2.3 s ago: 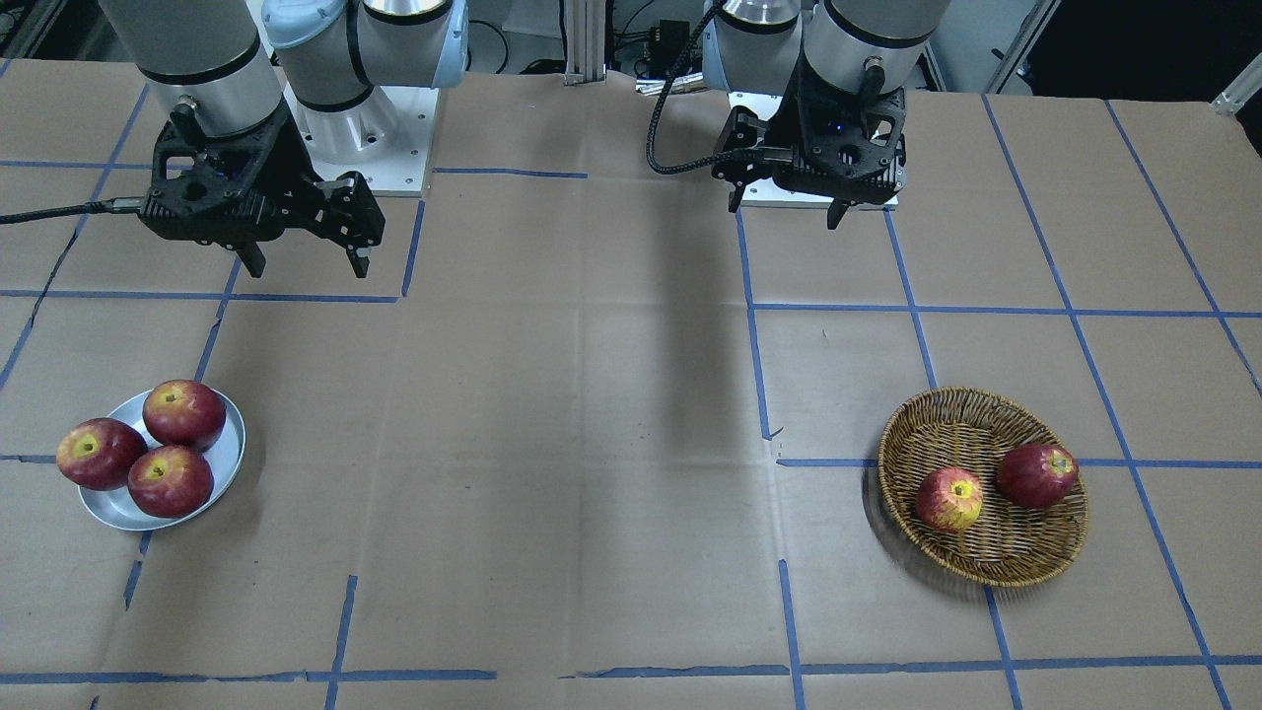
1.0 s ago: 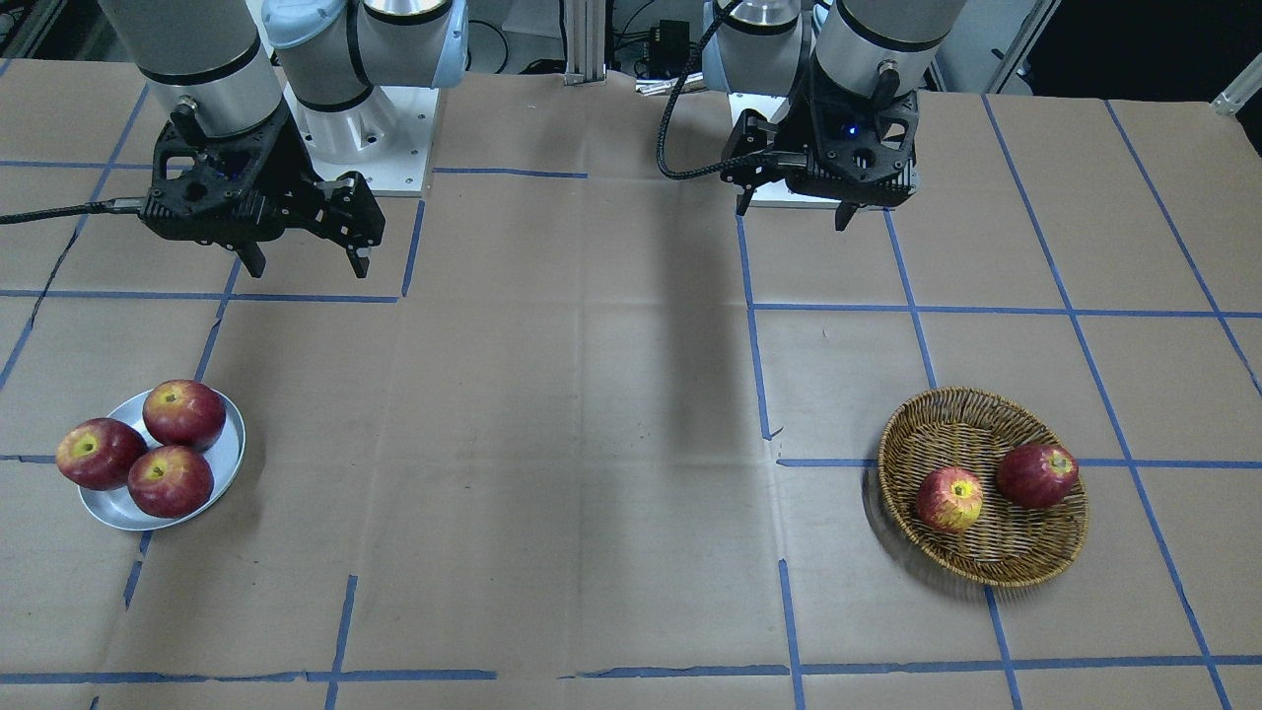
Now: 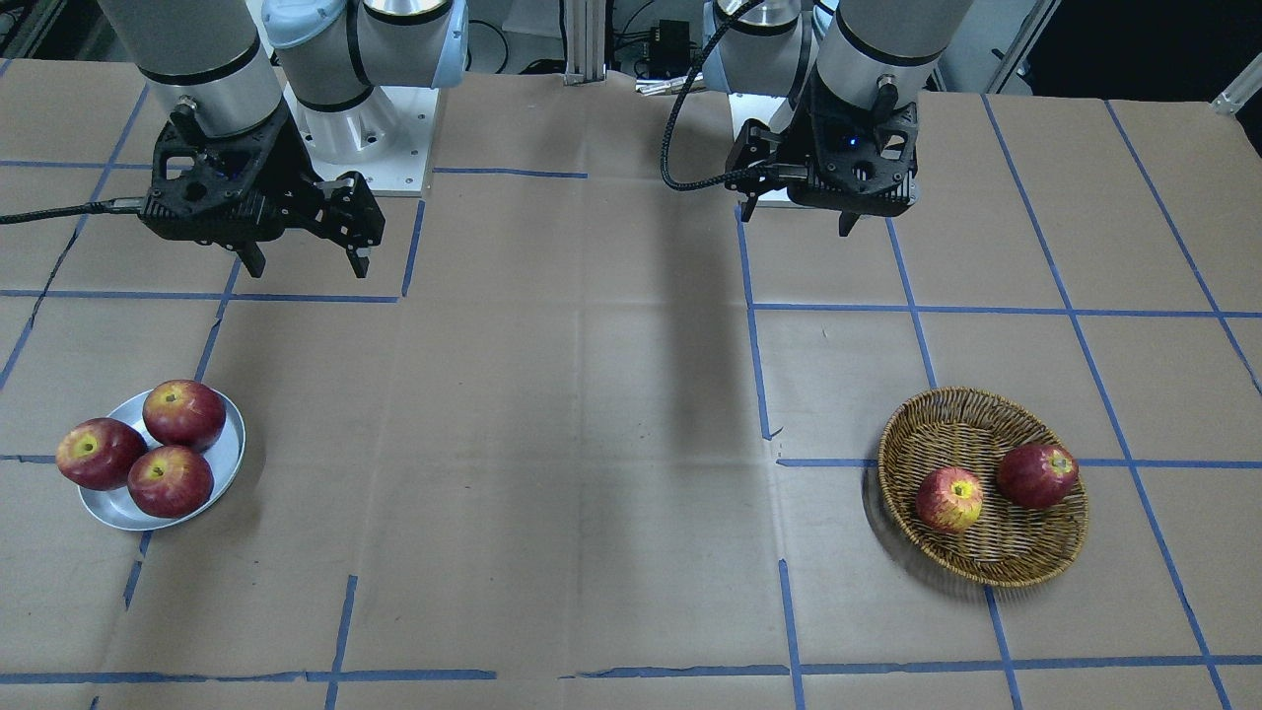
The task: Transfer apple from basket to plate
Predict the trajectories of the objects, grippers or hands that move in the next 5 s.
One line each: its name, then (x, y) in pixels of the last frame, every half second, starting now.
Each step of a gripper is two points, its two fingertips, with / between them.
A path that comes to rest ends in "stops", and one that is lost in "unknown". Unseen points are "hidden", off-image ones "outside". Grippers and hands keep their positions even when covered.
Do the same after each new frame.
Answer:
red-yellow apple: (949, 499) (949, 499) (949, 499) (949, 499) (949, 499) (949, 499) (912, 490) (839, 473) (724, 464) (608, 456) (580, 453)
robot's left gripper: (837, 230)/(749, 216) (886, 268)/(800, 262) (945, 364)/(864, 358) (988, 444)/(910, 433) (992, 492)/(919, 483) (967, 502)/(913, 495) (976, 500)/(934, 496) (845, 468)/(799, 459) (639, 440)/(598, 434) (601, 451)/(562, 447) (602, 452)/(560, 448)

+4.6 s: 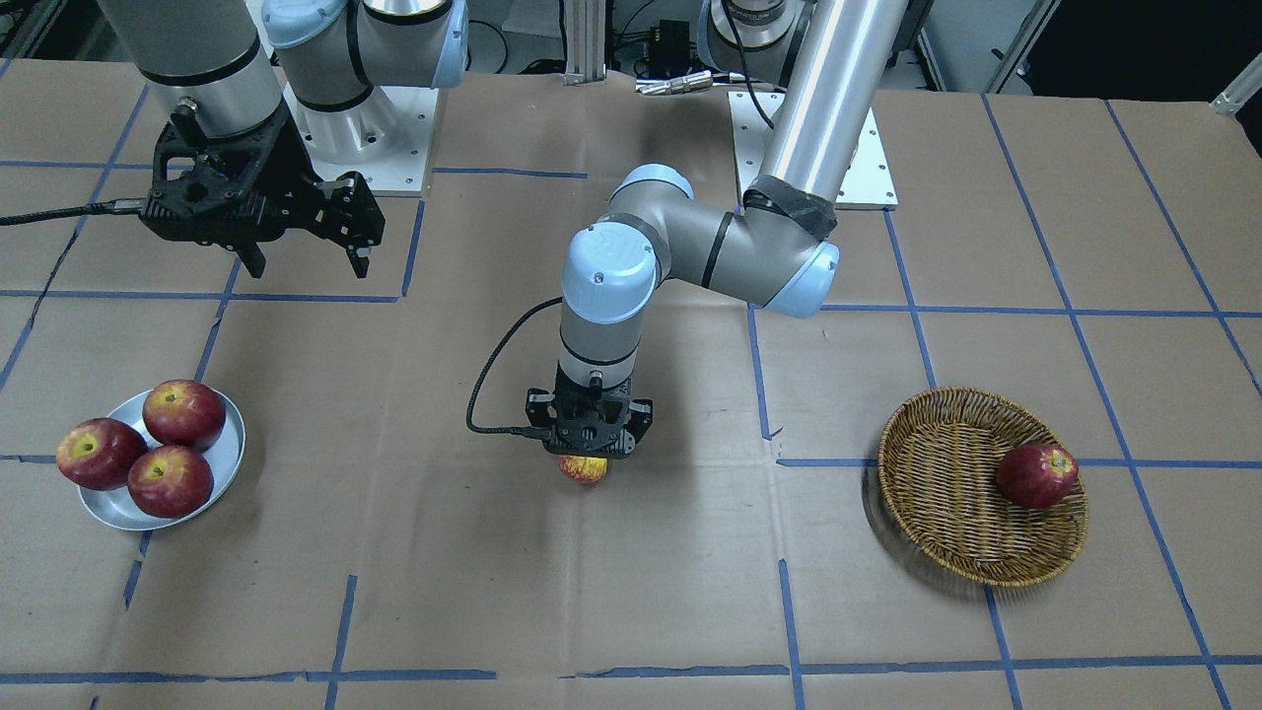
red-yellow apple: (582, 454) (580, 453) (578, 452) (578, 452) (578, 452) (578, 452) hidden hidden hidden (536, 435) (334, 417)
robot's left gripper: (601, 451)/(562, 448) (605, 452)/(557, 448) (684, 439)/(600, 436) (891, 375)/(805, 389) (918, 346)/(829, 349) (869, 296)/(777, 291) (859, 285)/(766, 278) (860, 276)/(766, 269) (860, 270)/(766, 262) (864, 264)/(770, 257) (867, 261)/(772, 254)
robot's right gripper: (361, 272)/(266, 272) (361, 272)/(267, 272) (361, 272)/(267, 272) (371, 279)/(277, 278) (499, 329)/(407, 328) (601, 394)/(519, 392) (619, 440)/(545, 437) (617, 465)/(548, 463) (604, 466)/(557, 464) (558, 447)/(518, 445) (365, 430)/(320, 429)

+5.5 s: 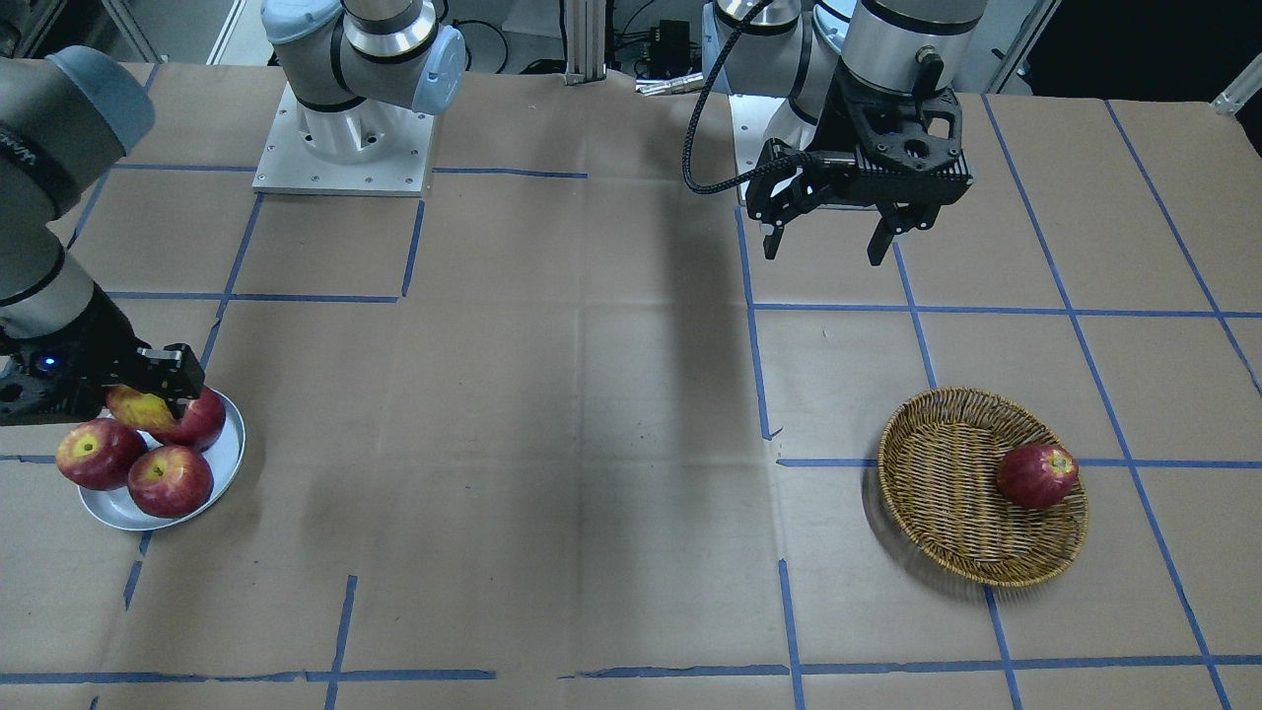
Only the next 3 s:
red-yellow apple: (140, 400) (128, 411) (116, 421) stops
robot's right gripper: (186, 413)/(139, 415) (142, 424)/(97, 429) (143, 431)/(99, 436) (155, 428)/(77, 437) (162, 400)/(70, 412) (255, 327)/(158, 335) (357, 283)/(259, 286)

